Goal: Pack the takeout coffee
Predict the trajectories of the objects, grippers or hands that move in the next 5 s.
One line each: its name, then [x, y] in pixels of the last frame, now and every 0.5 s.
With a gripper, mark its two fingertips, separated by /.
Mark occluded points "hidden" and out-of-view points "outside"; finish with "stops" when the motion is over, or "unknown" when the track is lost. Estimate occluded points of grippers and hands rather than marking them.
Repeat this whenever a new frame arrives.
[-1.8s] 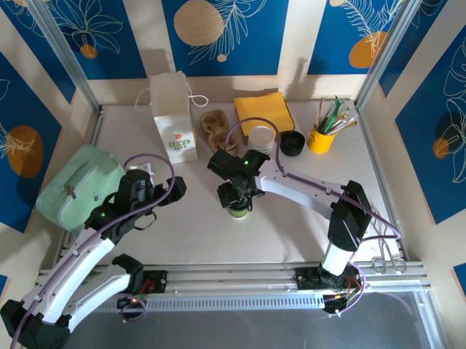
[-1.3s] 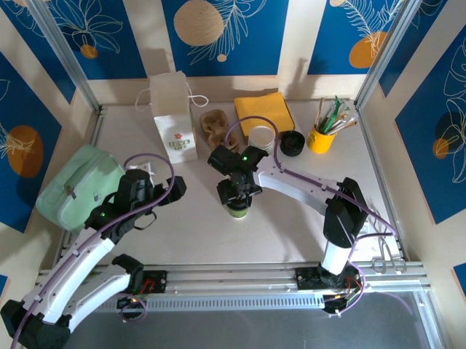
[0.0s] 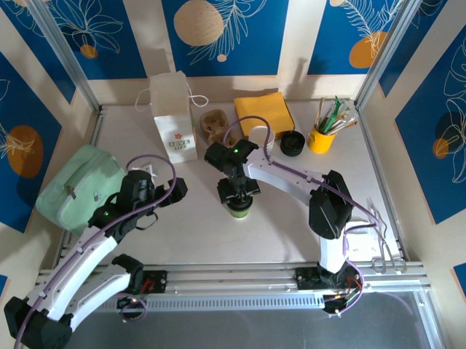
green coffee cup with black lid: [239, 206] [239, 206] [260, 197] [285, 187] [315, 174] [322, 172] [325, 170] [325, 169] [327, 170] stops
robot's right gripper: [231, 200]/[251, 194] [232, 200]/[251, 194] [249, 194]/[268, 190] [281, 174]/[301, 175] [310, 163]/[329, 168] [320, 162]/[338, 169] [321, 158]/[342, 166] [322, 158]/[340, 165] [322, 160]/[343, 167] stops

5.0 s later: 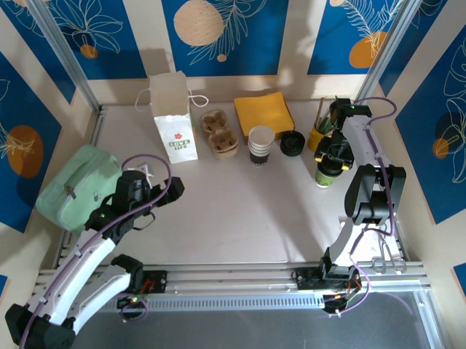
robot's left gripper: [157, 192]/[179, 183] [157, 192]/[179, 183] [156, 193]/[178, 183] [159, 186]/[182, 178] [180, 173]/[198, 166] [213, 162]/[227, 157] [214, 154]/[223, 148] [210, 150]/[218, 145] [209, 150]/[216, 145] [212, 147]/[216, 144] [214, 144]/[215, 143]
robot's right gripper: [323, 162]/[343, 167] [321, 162]/[343, 168] [319, 151]/[341, 157] [274, 144]/[292, 149] [251, 160]/[267, 162] [252, 163]/[268, 162] [252, 167]/[267, 165] [252, 166]/[268, 164] [251, 169]/[267, 167] stops

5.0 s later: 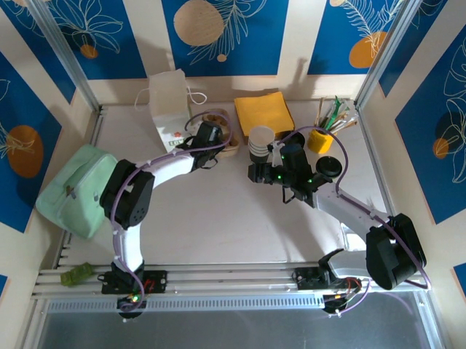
brown pulp cup carrier: [221, 130] [221, 127] [223, 147] [224, 168] [224, 182] [224, 185] [224, 185] [224, 184] [224, 184] [225, 183] [229, 185]
robot's left gripper: [214, 144]/[215, 143] [214, 134]/[214, 134] [208, 136]/[208, 136] [205, 165]/[205, 165] [203, 180]/[204, 180] [204, 180]/[204, 180] [204, 180]/[204, 180] [204, 179]/[204, 179] [205, 179]/[205, 179] [204, 178]/[206, 178] [168, 140]/[180, 137]
robot's right gripper: [251, 170]/[267, 168] [251, 170]/[267, 168] [247, 162]/[263, 158] [227, 166]/[246, 151] [228, 181]/[247, 163] [227, 182]/[240, 168] [227, 181]/[243, 165] [227, 182]/[242, 166] [229, 179]/[240, 168] [230, 178]/[239, 169] [234, 180]/[243, 170]

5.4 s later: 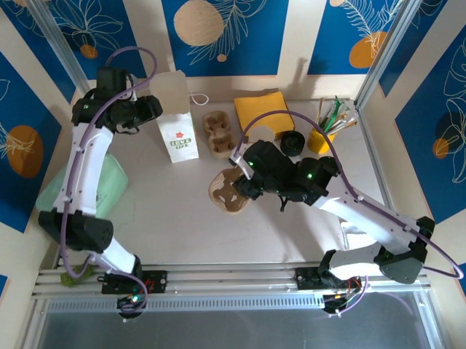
brown pulp cup carrier: [234, 188] [238, 188] [239, 189] [241, 189] [242, 186] [248, 176] [240, 169] [236, 161] [236, 164] [235, 170] [236, 174]
white paper bag with handles: [174, 117] [174, 117] [175, 122] [175, 139] [179, 158] [211, 172] [231, 183] [234, 186] [234, 188] [233, 191] [233, 193]
robot's left gripper: [143, 116]/[157, 110] [152, 109]/[160, 106] [155, 113]/[156, 112] [150, 138]/[150, 138] [159, 156]/[159, 156] [188, 172]/[189, 172] [208, 179]/[209, 179] [212, 181]/[212, 181] [211, 185]/[211, 185] stops
robot's right gripper: [239, 182]/[248, 173] [243, 182]/[252, 173] [244, 182]/[253, 173] [245, 183]/[255, 174] [246, 180]/[256, 171] [251, 172]/[261, 162] [247, 165]/[256, 156] [238, 160]/[246, 151] [236, 164]/[242, 155] [238, 175]/[244, 166] [240, 177]/[245, 167]

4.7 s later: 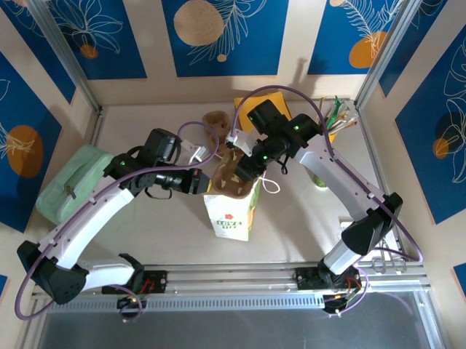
brown pulp cup carrier: [235, 172] [236, 175] [236, 176] [236, 173] [236, 168] [237, 165] [238, 174] [239, 184] [238, 191] [238, 196] [240, 199]
white paper bag with handles: [232, 192] [233, 193] [233, 193] [233, 193] [233, 192] [234, 191] [238, 193] [241, 194] [240, 196] stops
robot's right gripper: [239, 174]/[244, 165] [241, 179]/[245, 170] [240, 181]/[244, 172] [242, 174]/[247, 163] [242, 167]/[248, 155] [243, 160]/[249, 148] [240, 168]/[246, 156] [242, 181]/[246, 169] [239, 189]/[242, 179] [238, 193]/[241, 182] [241, 199]/[244, 188]

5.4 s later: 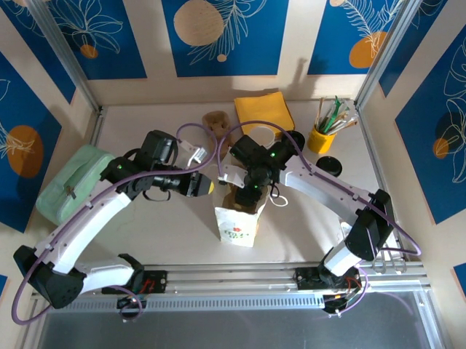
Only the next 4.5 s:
brown pulp cup carrier: [240, 201] [243, 204] [247, 204] [249, 204] [250, 204] [250, 204] [247, 204] [239, 204] [221, 198] [204, 198]
white paper bag with handles: [240, 198] [241, 198] [244, 198] [247, 197] [248, 196] [248, 196] [245, 196] [234, 196] [219, 202] [210, 206]
robot's left gripper: [209, 187]/[213, 188] [210, 186]/[214, 187] [210, 186]/[214, 187] [209, 185]/[214, 187] [207, 181]/[212, 183] [208, 180]/[213, 181] [207, 182]/[213, 184] [201, 177]/[206, 179] [162, 167]/[176, 169] [145, 167]/[162, 168]
robot's right gripper: [242, 201]/[245, 191] [243, 206]/[246, 194] [241, 209]/[246, 190] [237, 200]/[242, 177] [241, 160]/[263, 149] [272, 178]/[291, 181] [265, 177]/[275, 180] [255, 180]/[255, 180] [237, 181]/[237, 181] [229, 186]/[230, 186]

